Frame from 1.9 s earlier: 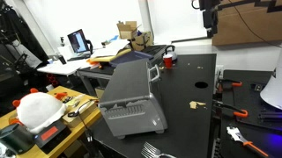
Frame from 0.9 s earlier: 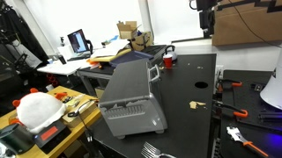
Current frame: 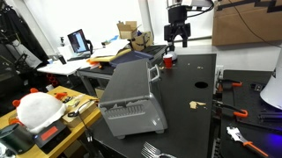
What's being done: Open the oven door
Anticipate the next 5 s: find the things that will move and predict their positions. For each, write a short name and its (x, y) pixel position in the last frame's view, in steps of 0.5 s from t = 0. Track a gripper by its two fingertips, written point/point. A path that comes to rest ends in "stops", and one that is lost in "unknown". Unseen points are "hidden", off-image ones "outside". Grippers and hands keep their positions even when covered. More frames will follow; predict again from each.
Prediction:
toaster oven door: (156, 88) (156, 88) (156, 88) (156, 88) (156, 88) (157, 88) (158, 87) (158, 87) (159, 87) stops
gripper: (185, 47)/(173, 50) (171, 55)/(157, 56) (164, 60)/(150, 61) (166, 65)/(151, 65) (169, 67)/(154, 68) (172, 70)/(156, 70) (178, 76)/(161, 75) (176, 78)/(160, 74) (177, 80)/(161, 74) (177, 82)/(162, 73) (177, 83)/(164, 72)

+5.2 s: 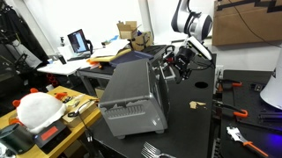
toaster oven door: (162, 87) (163, 87) (163, 87) (166, 88) (168, 88) (169, 89) (171, 90) (173, 91) (173, 91) (175, 92) (177, 95)
gripper: (177, 83)/(164, 72) (178, 84)/(166, 71) (178, 83)/(168, 72) (182, 83)/(172, 73) (185, 82)/(175, 73) (185, 81)/(176, 72) (185, 80)/(176, 70) (188, 81)/(180, 70) (190, 82)/(181, 70) (191, 85)/(183, 74) (195, 90)/(186, 80)

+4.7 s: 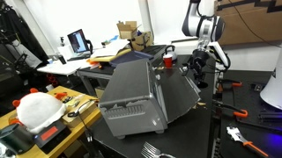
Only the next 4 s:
toaster oven door: (176, 93) (178, 96) (179, 98) stops
gripper: (193, 87)/(184, 76) (196, 92)/(186, 82) (196, 98)/(186, 88) (196, 100)/(185, 91) (196, 95)/(184, 91) (197, 84)/(185, 84) (196, 76)/(186, 78) (193, 65)/(185, 69) (190, 54)/(183, 57)

